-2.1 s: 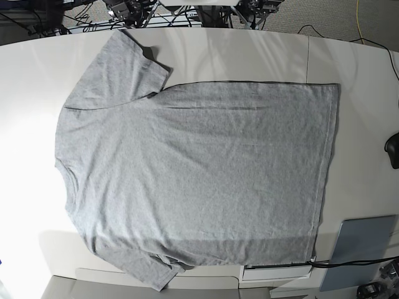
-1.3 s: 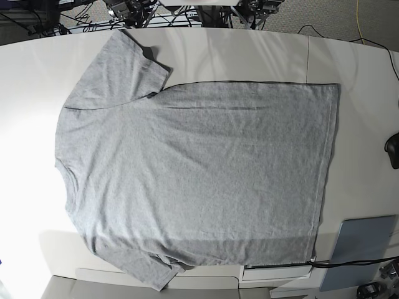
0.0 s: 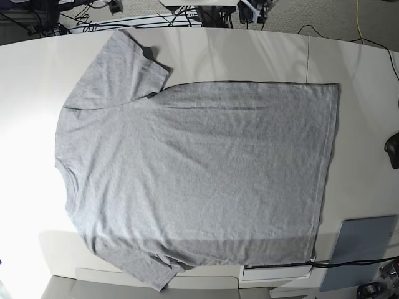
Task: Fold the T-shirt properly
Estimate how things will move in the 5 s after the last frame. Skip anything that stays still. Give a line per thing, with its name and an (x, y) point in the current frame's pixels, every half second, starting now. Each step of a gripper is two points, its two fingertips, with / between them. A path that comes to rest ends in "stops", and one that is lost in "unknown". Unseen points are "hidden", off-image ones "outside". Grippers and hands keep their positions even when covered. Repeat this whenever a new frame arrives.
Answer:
robot's left gripper: (253, 4)/(244, 3) outside (313, 64)/(304, 56) (326, 95)/(314, 81) (334, 103)/(322, 88) (330, 114)/(319, 100) (320, 104)/(320, 102) stops
robot's right gripper: outside outside (74, 33)/(66, 39) (64, 49)/(52, 58) (64, 62)/(52, 71) (63, 62)/(51, 71) (69, 58)/(60, 69) (78, 53)/(71, 66) (89, 60)/(85, 72) (96, 75)/(92, 87) (102, 75)/(97, 87)

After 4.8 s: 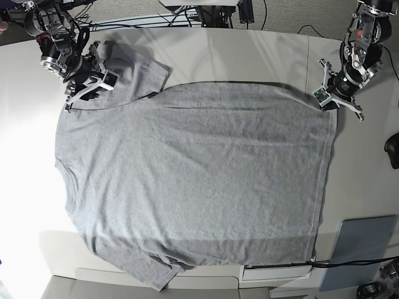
grey T-shirt: (190, 169) (189, 168) (187, 163) (182, 144) (183, 135) (183, 139) (184, 152) (185, 158) (185, 160) stops
robot's left gripper: (319, 103)/(319, 102) (319, 103)/(319, 102) (318, 94)/(317, 93) (324, 62)/(323, 61) (325, 48)/(324, 47) (326, 61)/(325, 60) (328, 90)/(327, 90) (323, 108)/(322, 107) (324, 108)/(323, 108) (326, 122)/(325, 121) (327, 131)/(326, 131)
robot's right gripper: (101, 75)/(97, 87) (99, 77)/(98, 78) (80, 72)/(79, 74) (71, 45)/(70, 47) (72, 29)/(72, 31) (65, 65)/(64, 66) (64, 102)/(63, 104) (79, 132)/(78, 133) (89, 144)/(88, 145) stops

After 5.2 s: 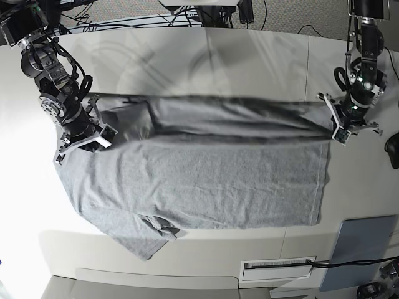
grey T-shirt: (186, 165) (186, 166) (186, 166) (186, 166) (186, 166) (187, 158) (190, 140) (193, 121) (190, 116) (187, 109) (187, 104)
robot's left gripper: (337, 140)/(336, 139) (331, 137)/(330, 137) (338, 150)/(325, 142) (334, 139)/(327, 136) (319, 123)/(318, 123) (319, 106)/(318, 106) (320, 70)/(320, 70) (325, 54)/(325, 54) (325, 54)/(325, 53) (327, 48)/(326, 48) (339, 54)/(330, 48)
robot's right gripper: (89, 146)/(88, 147) (89, 146)/(88, 147) (102, 139)/(94, 151) (87, 139)/(79, 146) (78, 119)/(78, 119) (76, 96)/(76, 96) (61, 55)/(61, 55) (65, 76)/(64, 76) (64, 71)/(64, 71) (61, 45)/(60, 45) (52, 73)/(52, 73)

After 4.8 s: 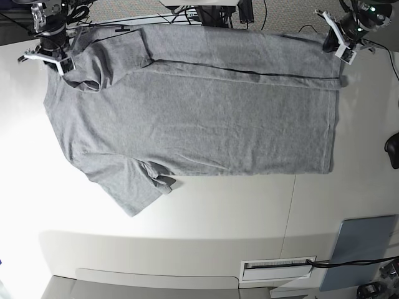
grey T-shirt: (186, 105) (188, 102) (188, 102) (188, 102) (188, 102) (188, 102) (188, 102) (188, 102) (189, 103) (190, 100) (194, 83)
robot's left gripper: (327, 49)/(327, 49) (359, 83)/(341, 74) (365, 148)/(348, 146) (344, 169)/(329, 169) (333, 164)/(321, 163) (327, 163)/(326, 163) (328, 162)/(327, 162) (328, 162)/(327, 162) (328, 164)/(327, 164) (338, 155)/(337, 155) (350, 124)/(349, 124)
robot's right gripper: (58, 62)/(57, 62) (52, 90)/(44, 93) (59, 129)/(44, 133) (63, 127)/(48, 131) (63, 128)/(48, 132) (79, 149)/(59, 156) (106, 184)/(88, 187) (121, 179)/(104, 184) (114, 181)/(113, 181) (98, 182)/(97, 183) (84, 123)/(83, 124)

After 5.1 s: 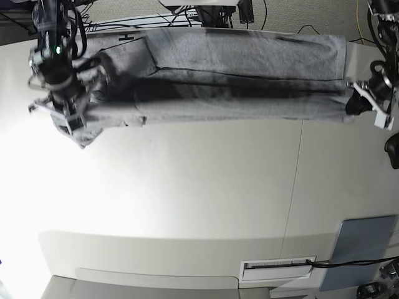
grey T-shirt: (195, 79) (193, 72) (192, 71) (191, 70) (191, 70) (191, 70) (191, 70) (191, 70) (216, 75) (198, 75) (190, 74)
robot's left gripper: (351, 117)/(350, 116) (354, 95)/(353, 94) (352, 94)/(351, 94) (357, 93)/(347, 91) (357, 93)/(347, 91) (348, 92)/(337, 90) (347, 83)/(336, 83) (333, 78)/(331, 78) (359, 90)/(357, 90) (319, 97)/(316, 96) (241, 82)/(239, 81)
robot's right gripper: (80, 111)/(79, 111) (72, 64)/(71, 64) (71, 61)/(70, 61) (83, 48)/(74, 54) (81, 77)/(66, 84) (81, 80)/(66, 86) (80, 80)/(66, 86) (81, 80)/(66, 86) (80, 93)/(65, 99) (75, 96)/(61, 102) (76, 98)/(61, 103)

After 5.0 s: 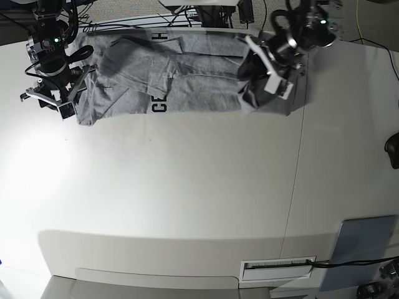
grey T-shirt: (190, 74) (180, 73) (179, 73) (179, 73) (179, 73) (179, 73) (179, 75) (179, 75) (178, 75) (164, 78) (133, 82)
robot's left gripper: (241, 82)/(239, 81) (206, 87)/(203, 86) (206, 91)/(187, 78) (210, 96)/(191, 84) (210, 96)/(191, 84) (210, 96)/(191, 84) (214, 97)/(195, 84) (214, 97)/(195, 84) (214, 97)/(195, 84) (214, 93)/(195, 81) (223, 84)/(204, 73)
robot's right gripper: (76, 98)/(61, 103) (76, 98)/(61, 103) (76, 100)/(61, 105) (66, 82)/(54, 84) (84, 66)/(74, 67) (106, 66)/(92, 68) (90, 75)/(75, 75) (112, 74)/(97, 76) (113, 75)/(108, 76) (78, 80)/(76, 80) (80, 100)/(77, 101)

